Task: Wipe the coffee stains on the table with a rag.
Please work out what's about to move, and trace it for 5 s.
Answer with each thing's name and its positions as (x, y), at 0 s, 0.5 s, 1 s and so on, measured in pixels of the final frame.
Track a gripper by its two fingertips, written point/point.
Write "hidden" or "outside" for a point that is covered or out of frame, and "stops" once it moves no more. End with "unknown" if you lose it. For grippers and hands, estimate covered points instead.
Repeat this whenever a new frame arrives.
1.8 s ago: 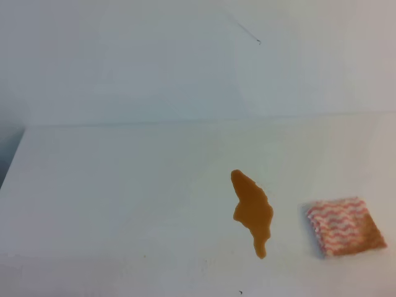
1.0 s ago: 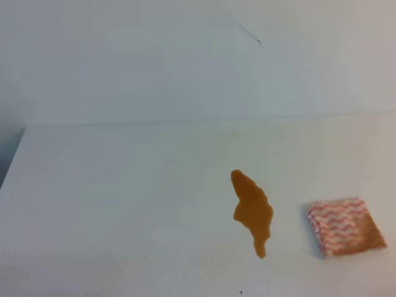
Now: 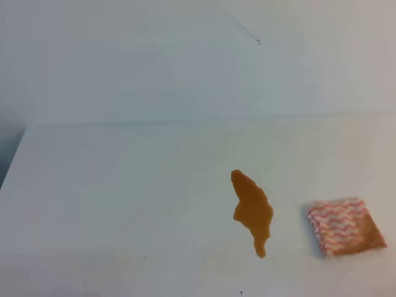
black robot gripper: outside outside outside outside outside outside outside outside outside (331, 226)/(321, 207) (329, 232)/(325, 221)

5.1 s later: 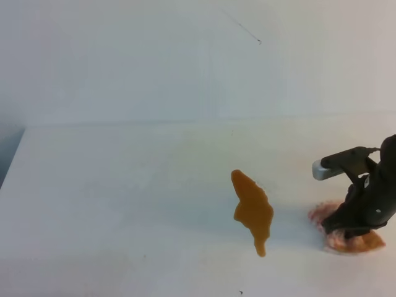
pink and white zigzag rag: (345, 228) (315, 189) (257, 234) (255, 219) (252, 197) (249, 189) (221, 166) (227, 175) (274, 178) (307, 185) (306, 206)
black robot gripper: (329, 233)/(325, 223) (311, 192)/(306, 184) (251, 256)/(246, 248) (243, 237)/(239, 230) (236, 210)/(232, 203) (232, 199)/(228, 193) (209, 177)/(205, 169) (211, 184)/(207, 177) (260, 182)/(256, 174) (297, 183)/(294, 173) (303, 198)/(301, 182)

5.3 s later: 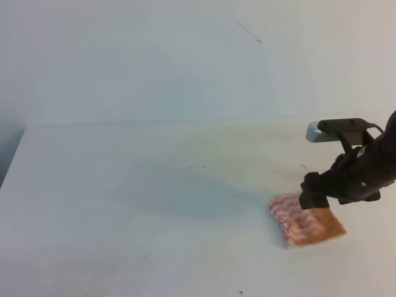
black robot gripper: (306, 207)/(305, 187) (324, 170)/(323, 155) (369, 140)/(361, 127) outside outside outside outside outside outside outside outside

